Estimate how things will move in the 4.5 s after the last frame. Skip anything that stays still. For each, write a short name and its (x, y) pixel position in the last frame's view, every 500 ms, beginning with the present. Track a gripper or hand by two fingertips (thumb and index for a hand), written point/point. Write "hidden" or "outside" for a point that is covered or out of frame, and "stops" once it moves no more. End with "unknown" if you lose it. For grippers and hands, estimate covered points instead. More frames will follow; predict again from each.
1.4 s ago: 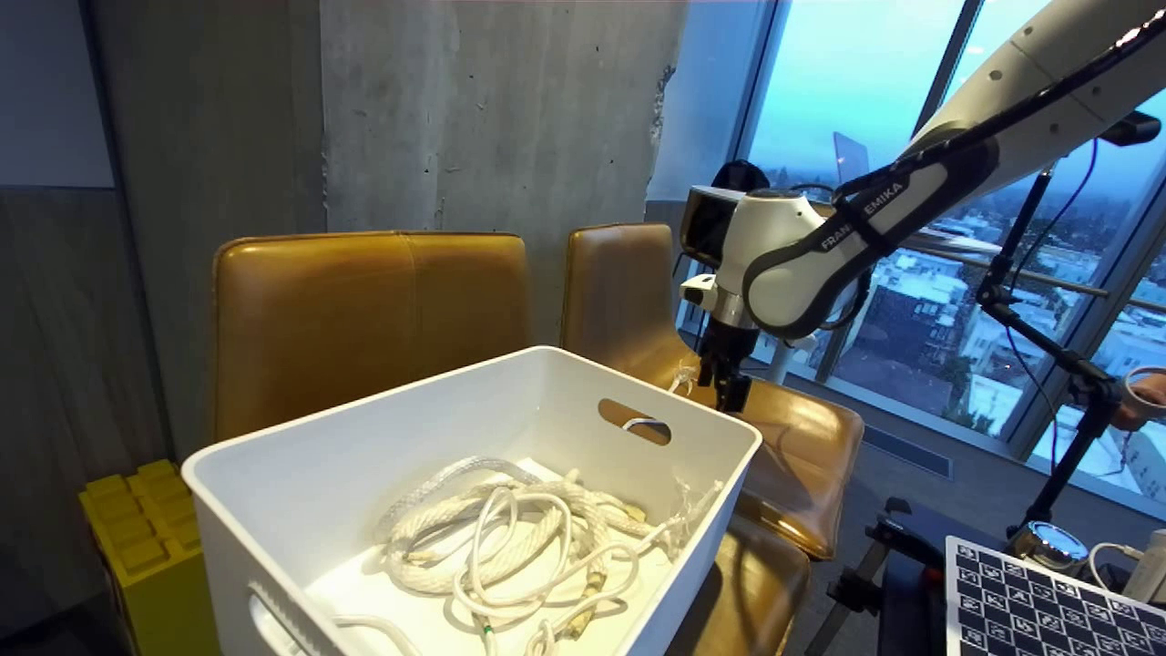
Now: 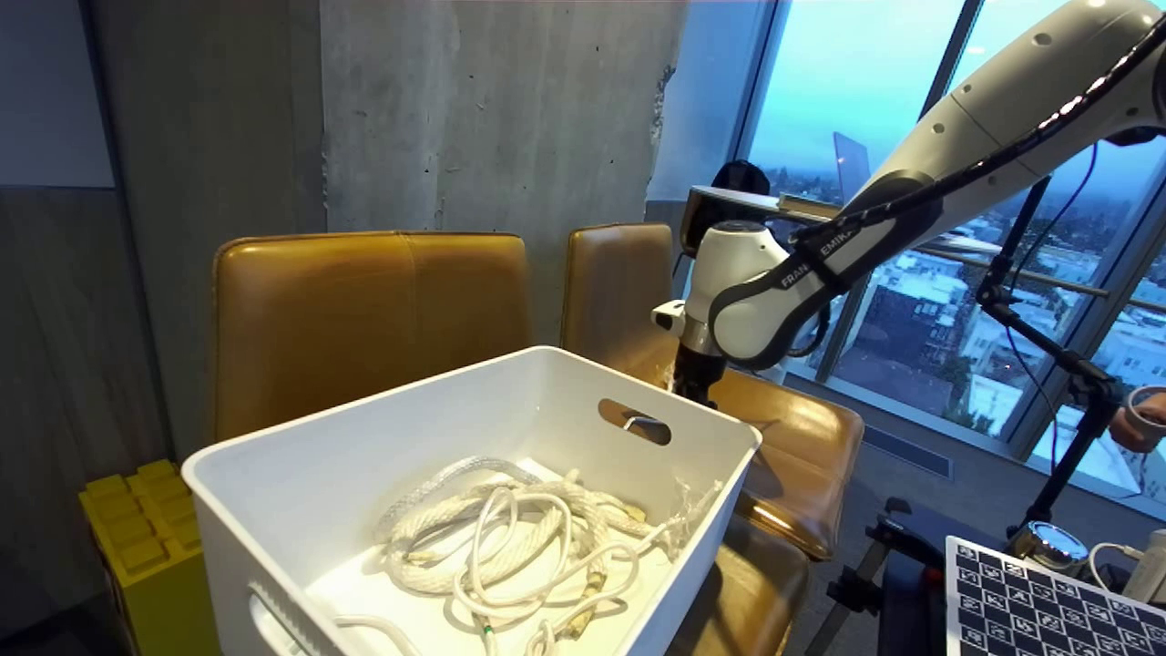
short white frayed rope: (656, 408) (656, 408) (656, 408) (644, 383) (618, 328) (592, 273) (538, 282) (559, 401) (557, 539) (557, 539)
human hand: (1137, 405)/(1115, 428) (1141, 401)/(1120, 425) (1151, 387)/(1136, 406) (1157, 377)/(1146, 394) outside outside outside outside outside outside
gripper: (679, 408)/(688, 443) (681, 421)/(688, 445) (689, 424)/(690, 428) (702, 404)/(703, 407) (696, 312)/(697, 315) (650, 205)/(651, 208) (595, 178)/(597, 182) (624, 251)/(629, 267) (654, 270)/(673, 316) (687, 271)/(716, 327)

